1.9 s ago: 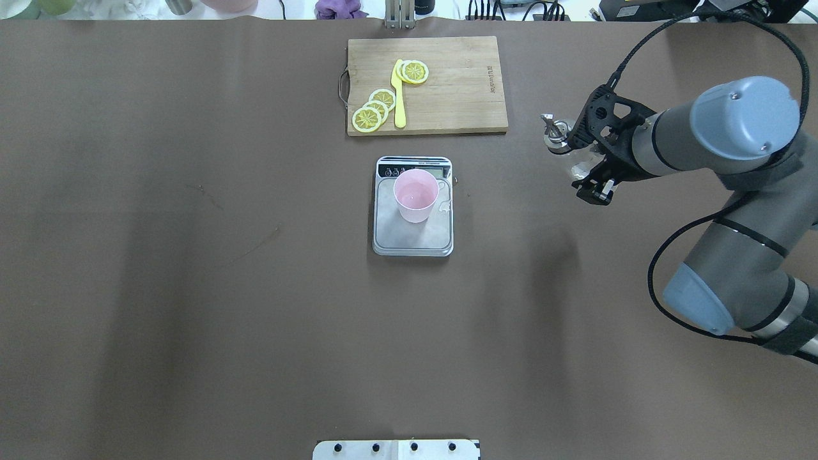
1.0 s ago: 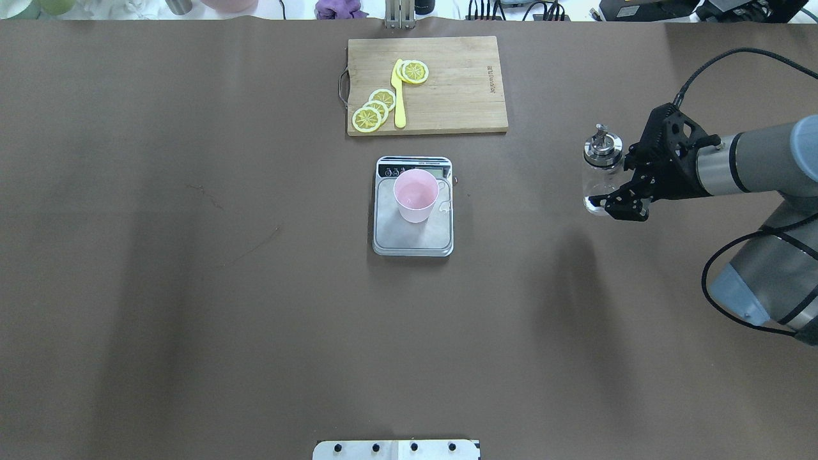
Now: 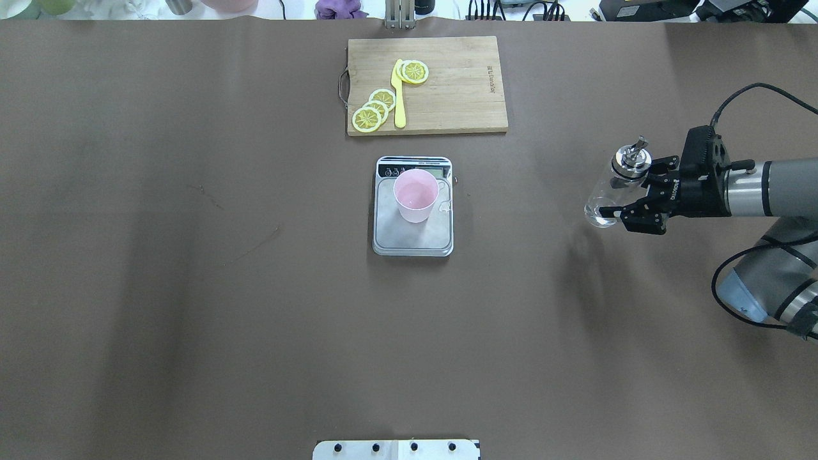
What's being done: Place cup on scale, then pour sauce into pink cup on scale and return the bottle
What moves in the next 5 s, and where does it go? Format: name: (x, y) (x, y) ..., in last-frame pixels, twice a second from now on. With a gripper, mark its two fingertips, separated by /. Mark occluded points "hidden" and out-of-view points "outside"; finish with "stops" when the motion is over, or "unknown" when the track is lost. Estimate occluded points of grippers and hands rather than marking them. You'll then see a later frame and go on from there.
clear glass sauce bottle with metal spout: (616, 187) (615, 188) (607, 191) stops
robot's right gripper: (599, 210)/(609, 184) (598, 211)/(607, 184) (591, 212)/(600, 185) (587, 216)/(595, 189) (588, 217)/(597, 191) (587, 217)/(596, 190) (587, 217)/(596, 190) (589, 221)/(601, 186) (591, 223)/(604, 185) (602, 227)/(615, 190) (645, 237)/(657, 199)

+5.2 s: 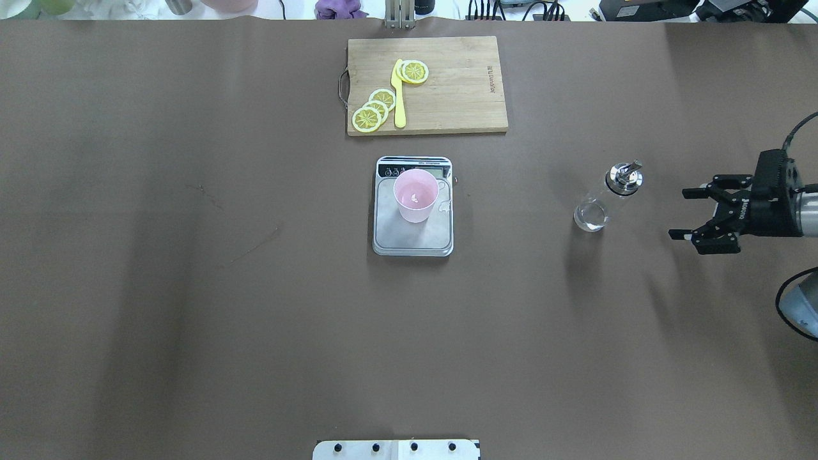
robot's right gripper: (668, 233)/(681, 195) (733, 212)/(754, 182) (795, 187)/outside (811, 158)/outside (810, 129)/outside (817, 126)/outside outside outside outside outside outside

